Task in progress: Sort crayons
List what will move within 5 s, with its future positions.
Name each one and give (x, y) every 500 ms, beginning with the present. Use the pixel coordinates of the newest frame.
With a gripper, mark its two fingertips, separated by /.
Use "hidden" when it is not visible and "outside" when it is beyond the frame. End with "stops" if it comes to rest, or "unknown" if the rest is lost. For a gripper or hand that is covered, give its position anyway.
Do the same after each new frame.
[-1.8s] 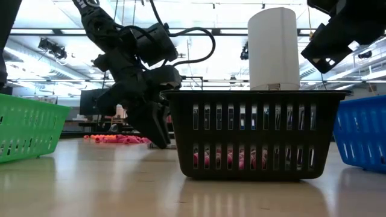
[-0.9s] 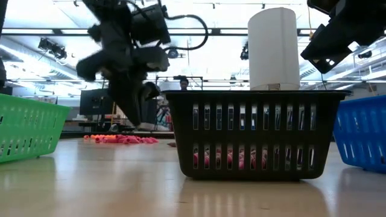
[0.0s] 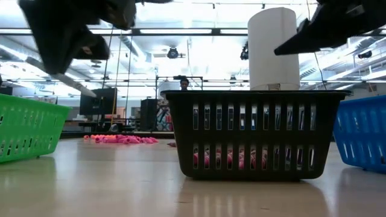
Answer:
robot's left gripper: (57, 77)/(55, 75) outside outside outside (63, 70)/(58, 58) (143, 72)/(139, 74) (185, 95)/(183, 96) (191, 128)/(188, 131) (211, 138)/(207, 141) (210, 143)/(207, 144) (208, 150)/(208, 150)
robot's right gripper: (278, 51)/(275, 53) (253, 46)/(252, 45) (245, 53)/(245, 53) (247, 58)/(247, 58) (250, 62)/(250, 64) (251, 62)/(251, 65) (252, 59)/(252, 63) (255, 59)/(255, 62) (254, 56)/(253, 60) (254, 53)/(253, 57) (254, 53)/(253, 56)

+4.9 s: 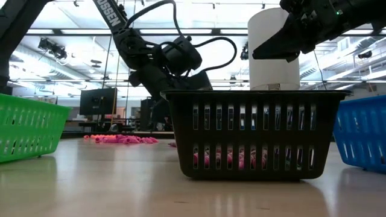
pink crayon: hidden hidden hidden (243, 70) (247, 50) (247, 21) (247, 3) (246, 1) (245, 1) hidden (280, 26)
robot's left gripper: (208, 150)/(208, 150) (211, 139)/(211, 139) (234, 95)/(234, 95) (246, 68)/(246, 68) (251, 43)/(251, 42) (250, 8)/(250, 8) outside outside outside (257, 17)/(260, 10) (250, 71)/(250, 68)
robot's right gripper: (254, 53)/(253, 56) (252, 50)/(252, 53) (242, 13)/(243, 17) outside/(244, 1) outside outside outside outside outside outside (272, 7)/(270, 12)

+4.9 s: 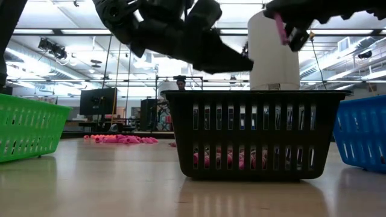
pink crayon: (184, 145) (184, 145) (184, 145) (184, 145) (184, 145) (184, 145) (179, 145) (191, 139) hidden (241, 83) (255, 43)
robot's left gripper: (252, 66)/(252, 63) (248, 76)/(247, 74) (223, 108)/(218, 109) (210, 121)/(202, 123) (194, 133)/(184, 137) (184, 142)/(177, 144) (174, 146)/(173, 146) (185, 140)/(185, 140) (212, 118)/(212, 118) (233, 90)/(233, 90) (248, 52)/(248, 52)
robot's right gripper: (266, 7)/(264, 11) (314, 15)/(310, 22) outside outside outside outside (365, 10)/(352, 28) (309, 28)/(302, 38) (261, 21)/(260, 26) (253, 16)/(254, 22) (251, 1)/(252, 7)

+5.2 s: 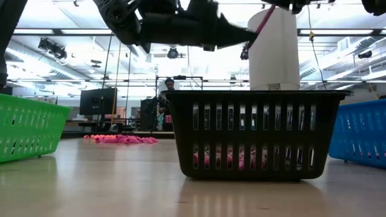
pink crayon: (261, 27) (268, 8) (313, 7) (376, 38) (379, 83) (375, 97) hidden hidden hidden hidden hidden
robot's left gripper: (254, 36)/(254, 36) (266, 10)/(266, 9) outside outside outside (376, 95)/(376, 95) (368, 100)/(374, 99) (316, 90)/(318, 93) (278, 100)/(278, 101) (257, 109)/(258, 110) (234, 123)/(237, 124)

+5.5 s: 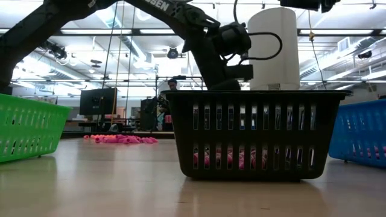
robot's left gripper: (235, 123)/(235, 124) (205, 134)/(205, 134) (201, 110)/(201, 110) (182, 97)/(182, 97) (164, 98)/(164, 98) (148, 97)/(148, 97) (149, 92)/(149, 93) (149, 92)/(149, 92) stops
robot's right gripper: outside/(281, 3) outside outside (251, 32)/(256, 35) (234, 67)/(240, 70) (212, 87)/(220, 89) (207, 109)/(215, 110) (208, 114)/(217, 115) (204, 112)/(212, 114) (190, 119)/(199, 120) (191, 124)/(199, 125)

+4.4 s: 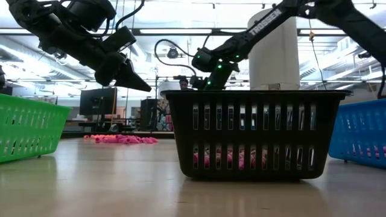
robot's left gripper: (151, 90)/(151, 90) (151, 90)/(151, 90) (151, 89)/(151, 90) (151, 89)/(151, 89) (156, 80)/(156, 80) (160, 71)/(160, 71) (159, 73)/(159, 73) (159, 75)/(159, 75) (163, 81)/(163, 81) (173, 108)/(173, 108) (186, 125)/(186, 125)
robot's right gripper: (192, 118)/(201, 119) (191, 124)/(199, 125) (194, 124)/(202, 125) (192, 126)/(200, 127) (189, 122)/(197, 123) (183, 119)/(190, 122) (194, 126)/(201, 128) (200, 127)/(208, 129) (189, 125)/(196, 127) (209, 104)/(213, 102) (226, 94)/(230, 93)

